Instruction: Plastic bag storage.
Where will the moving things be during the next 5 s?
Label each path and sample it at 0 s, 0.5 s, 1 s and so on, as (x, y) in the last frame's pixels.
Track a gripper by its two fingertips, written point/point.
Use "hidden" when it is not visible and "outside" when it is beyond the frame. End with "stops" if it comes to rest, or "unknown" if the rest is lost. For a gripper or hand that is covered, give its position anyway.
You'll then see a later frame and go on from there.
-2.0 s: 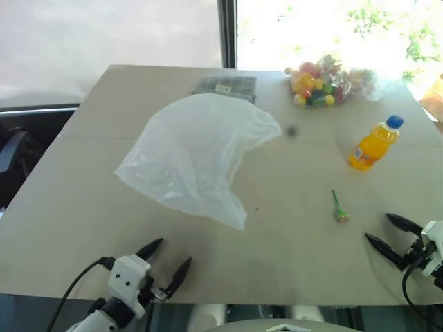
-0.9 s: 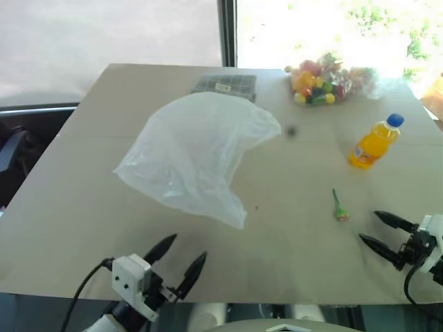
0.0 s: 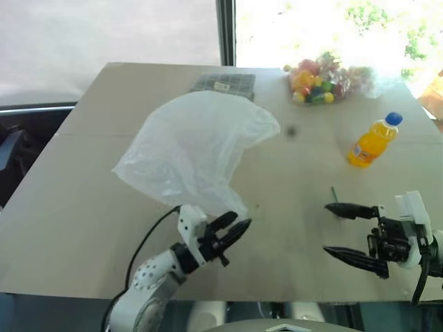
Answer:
white plastic bag: (193, 151) (194, 150) (195, 149) (196, 149) (195, 148) (195, 147) (195, 148) (197, 148) (197, 148) (195, 151) (191, 142)
left gripper: (237, 214)/(252, 219) (243, 212)/(256, 219) (246, 211)/(258, 221) (249, 210)/(259, 223) (248, 201)/(264, 224) (240, 193)/(258, 223) (251, 188)/(267, 225) (248, 185)/(260, 217) (251, 191)/(262, 222) (242, 208)/(244, 211) (215, 190)/(217, 193)
right gripper: (324, 206)/(323, 247) (333, 202)/(326, 237) (343, 197)/(331, 225) (353, 192)/(335, 214) (346, 190)/(330, 217) (338, 186)/(325, 217) (336, 183)/(322, 212) (336, 183)/(323, 212) (337, 182)/(323, 212) (339, 183)/(323, 211) (353, 203)/(330, 219)

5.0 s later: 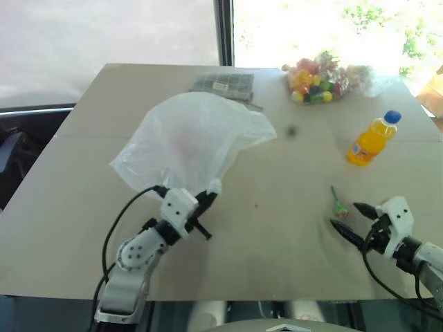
white plastic bag: (191, 142) (188, 143) (183, 146) (171, 146) (173, 149) (166, 146) (174, 139) (205, 114) (209, 120) (212, 123) (213, 126)
green lollipop: (338, 205) (314, 198) (254, 178) hidden (232, 178) (235, 178) (235, 178) (235, 178) (236, 178) (240, 177) (247, 174)
orange drink bottle with blue cap: (371, 140) (369, 139) (363, 136) (362, 135) (360, 133) (358, 133) (361, 132) (365, 130) (361, 131) (364, 133) (367, 134)
left gripper: (215, 190)/(217, 193) (212, 194)/(215, 197) (214, 198)/(218, 201) (216, 206)/(219, 210) (209, 199)/(213, 203) (196, 188)/(199, 191) (192, 181)/(195, 184) (178, 153)/(181, 156) (179, 152)/(182, 155) (178, 157)/(181, 160) (177, 160)/(180, 163)
right gripper: (353, 203)/(330, 219) (319, 194)/(301, 206) (256, 176)/(246, 186) (196, 140)/(189, 150) (239, 131)/(220, 149) (262, 106)/(242, 116) (253, 102)/(245, 106) (288, 96)/(281, 102) (272, 139)/(258, 160) (259, 160)/(251, 171) (252, 175)/(250, 178)

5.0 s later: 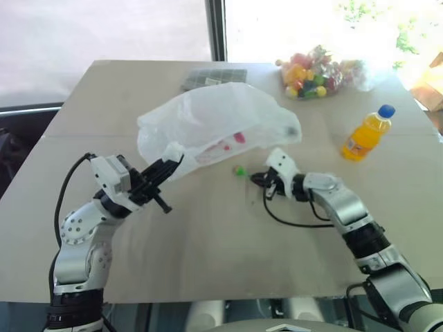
green lollipop: (247, 174) (238, 144) (236, 146) (237, 149) (235, 136) (234, 130) (234, 130) (233, 129) (232, 129) (234, 128) hidden
orange drink bottle with blue cap: (367, 134) (366, 134) (367, 134) (365, 133) (365, 133) (366, 133) (367, 133) (360, 131) (339, 127) (292, 124) (249, 133)
left gripper: (177, 160)/(180, 163) (179, 160)/(181, 162) (182, 159)/(185, 162) (185, 159)/(188, 162) (186, 158)/(189, 161) (187, 158)/(190, 160) (189, 159)/(191, 162) (189, 159)/(192, 162) (190, 159)/(192, 161) (190, 156)/(193, 159) (192, 153)/(195, 156)
right gripper: (252, 175)/(250, 178) (243, 148)/(242, 152) (242, 149)/(241, 153) (248, 152)/(243, 159) (256, 145)/(246, 162) (293, 136)/(279, 155) (370, 117)/(344, 127) (382, 113)/(356, 117) (343, 111)/(327, 113) (289, 108)/(277, 108) (246, 116)/(235, 116)

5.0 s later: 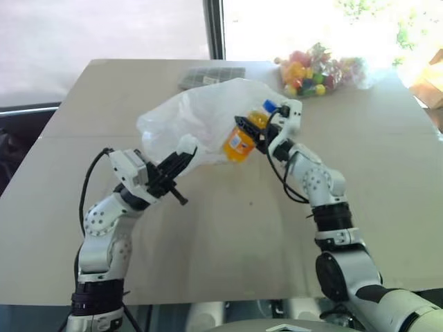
white plastic bag: (210, 123) (208, 120) (204, 121) (202, 121) (201, 121) (204, 121) (207, 120) (208, 120) (216, 118) (230, 90) (236, 101)
orange drink bottle with blue cap: (249, 133) (264, 129) (242, 136) (235, 138) (227, 140) (229, 142) (230, 144) (231, 145) (233, 138) (239, 139) (251, 159)
left gripper: (192, 153)/(195, 156) (195, 149)/(197, 152) (195, 150)/(198, 153) (196, 150)/(198, 153) (196, 150)/(199, 153) (197, 150)/(200, 153) (198, 151)/(201, 153) (196, 152)/(199, 155) (186, 125)/(190, 127) (152, 33)/(156, 35) (144, 43)/(148, 45)
right gripper: (246, 116)/(235, 116) (271, 111)/(261, 109) (245, 115)/(235, 115) (240, 114)/(228, 114) (235, 113)/(221, 113) (267, 114)/(248, 120) (297, 118)/(275, 129) (283, 120)/(272, 122) (280, 117)/(276, 118) (323, 28)/(319, 31) (342, 40)/(338, 45)

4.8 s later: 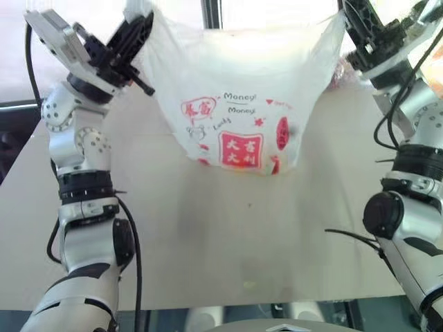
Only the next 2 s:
white plastic bag: (240, 95) (231, 109) (223, 124) (215, 139) (208, 155)
left gripper: (150, 12)/(154, 14) (135, 89)/(138, 91) (117, 145)/(127, 147) (99, 188)/(118, 190) (80, 231)/(109, 233)
right gripper: (345, 1)/(342, 6) (337, 99)/(333, 104) (337, 146)/(330, 154) (343, 161)/(332, 171) (348, 176)/(333, 189)

